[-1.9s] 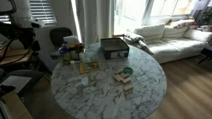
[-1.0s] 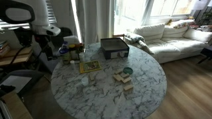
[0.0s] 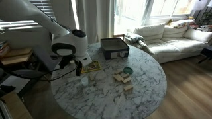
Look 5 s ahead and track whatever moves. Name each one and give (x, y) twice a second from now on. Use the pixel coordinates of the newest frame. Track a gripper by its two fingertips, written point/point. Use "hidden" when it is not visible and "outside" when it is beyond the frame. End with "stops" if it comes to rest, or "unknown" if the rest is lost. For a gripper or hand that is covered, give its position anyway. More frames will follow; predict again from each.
gripper: (79, 76)/(82, 67) (85, 76)/(89, 67) (84, 78)/(89, 69) (82, 78)/(87, 69) (80, 77)/(85, 69) (79, 73)/(84, 65) (83, 80)/(90, 71) (76, 86)/(85, 79) (77, 86)/(87, 79) (79, 84)/(86, 81) (81, 84)/(86, 81)

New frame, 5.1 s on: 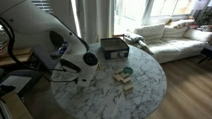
gripper: (80, 83)/(86, 80) (75, 84)/(80, 81) (76, 85)/(80, 82) (75, 84)/(83, 79) (77, 84)/(86, 79) (75, 88)/(85, 83) (74, 85)/(85, 82) (76, 85)/(85, 82) (78, 85)/(84, 82) (81, 81)/(87, 78) (89, 76)/(93, 72)

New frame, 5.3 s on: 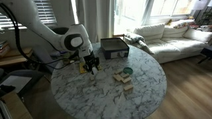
translucent plastic cup: (94, 71) (95, 70) (100, 70) (101, 71) (100, 74) (98, 76) stops
gripper: (93, 74)/(97, 71) (94, 74)/(98, 70) (100, 73)/(102, 69) (102, 74)/(103, 70) (102, 76)/(102, 72) (101, 77)/(102, 71) (97, 77)/(101, 70) (88, 77)/(95, 70) (86, 78)/(93, 72) (86, 79)/(93, 74) (88, 78)/(92, 76)

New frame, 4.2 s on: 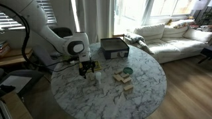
wooden block: (92, 77) (92, 77) (92, 77) (92, 77) (92, 77) (92, 76) (95, 73) (97, 72) (98, 72) stops
gripper: (86, 78)/(93, 73) (86, 80)/(92, 75) (88, 78)/(92, 76) (86, 79)/(94, 74) (87, 80)/(93, 77) (90, 79)/(93, 77) (94, 74)/(97, 72) (96, 74)/(98, 71) (97, 74)/(99, 72) stops

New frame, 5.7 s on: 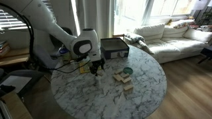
wooden block: (119, 72) (119, 72) (119, 72) (119, 72) (119, 72) (119, 72) (119, 72) (119, 72) (120, 71) (119, 68) (114, 66)
gripper: (97, 76)/(102, 70) (99, 75)/(106, 68) (103, 75)/(110, 69) (111, 74)/(116, 67) (115, 74)/(118, 67) (118, 72)/(117, 66) (120, 72)/(116, 66) (120, 73)/(116, 70) (119, 72)/(117, 71) (122, 68)/(119, 67) (116, 68)/(114, 66)

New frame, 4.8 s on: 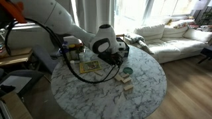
wooden block: (118, 66) (108, 65) (106, 64) (104, 64) (102, 63) (100, 65) (99, 68) (99, 69) stops
gripper: (119, 67)/(117, 66) (108, 67)/(107, 65) (101, 65)/(101, 63) (102, 65)/(101, 63) (101, 65)/(101, 63) (99, 67)/(100, 65) (98, 70)/(99, 68) (98, 71)/(99, 69) stops

